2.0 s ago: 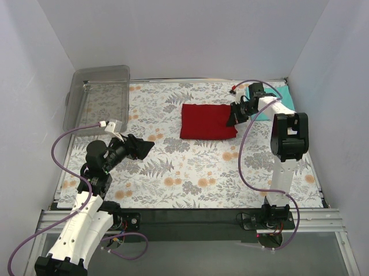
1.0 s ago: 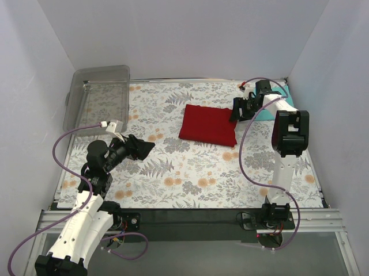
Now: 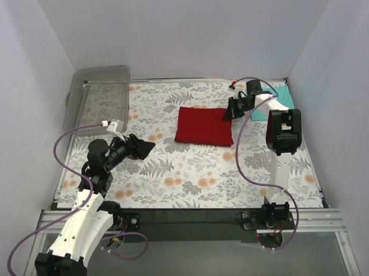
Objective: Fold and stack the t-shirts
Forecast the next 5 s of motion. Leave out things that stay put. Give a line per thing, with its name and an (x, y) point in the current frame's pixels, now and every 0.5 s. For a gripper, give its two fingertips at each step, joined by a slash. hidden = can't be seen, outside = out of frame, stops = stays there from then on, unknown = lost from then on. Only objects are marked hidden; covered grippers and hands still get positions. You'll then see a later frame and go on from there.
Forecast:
folded red t-shirt: (204, 126) (221, 116) (233, 106) (240, 101) (247, 98) (252, 97) (257, 94) (261, 91) (263, 90) stops
robot's right gripper: (223, 118)/(223, 118) (235, 102)/(235, 102) (245, 88)/(245, 88) (251, 87)/(251, 87) (258, 84)/(258, 84) (264, 83)/(264, 83) (268, 76)/(268, 76) (272, 75)/(272, 75) (278, 76)/(278, 76) (274, 76)/(274, 76) (273, 74)/(273, 74)

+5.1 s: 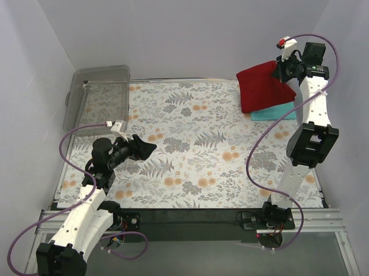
folded red t-shirt: (265, 87) (268, 89) (270, 94) (270, 97) (270, 98) stops
robot's right gripper: (274, 73)/(274, 73) (277, 74)/(277, 74) (279, 79)/(279, 79) (281, 83)/(281, 83) (281, 84)/(281, 83) (282, 82)/(282, 82) (284, 80)/(285, 79) (289, 81)/(299, 77) (260, 99)/(268, 95) (242, 93)/(251, 89) (245, 92)/(252, 90)

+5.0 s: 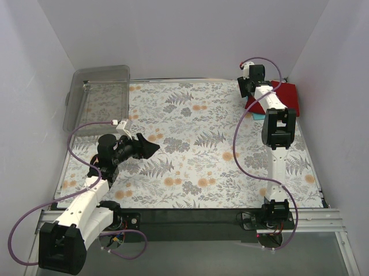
robot's right gripper: (245, 92)/(253, 90) (248, 90)/(253, 88) (250, 93)/(251, 93) (248, 94)/(248, 94) (245, 93)/(245, 93) (237, 101)/(240, 99) (245, 100)/(251, 97) (247, 114)/(252, 111) (252, 113)/(252, 113) (253, 112)/(253, 112) (249, 121)/(252, 117)

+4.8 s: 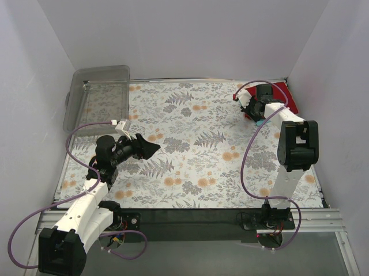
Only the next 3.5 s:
robot's left gripper: (151, 144)/(159, 145) (151, 143)/(159, 145) (146, 131)/(156, 132) (133, 129)/(148, 128) (133, 136)/(149, 136) stops
robot's right gripper: (251, 117)/(252, 116) (245, 115)/(251, 108) (248, 119)/(261, 109) (272, 128)/(292, 125) (279, 132)/(301, 132) (281, 133)/(303, 135) stops

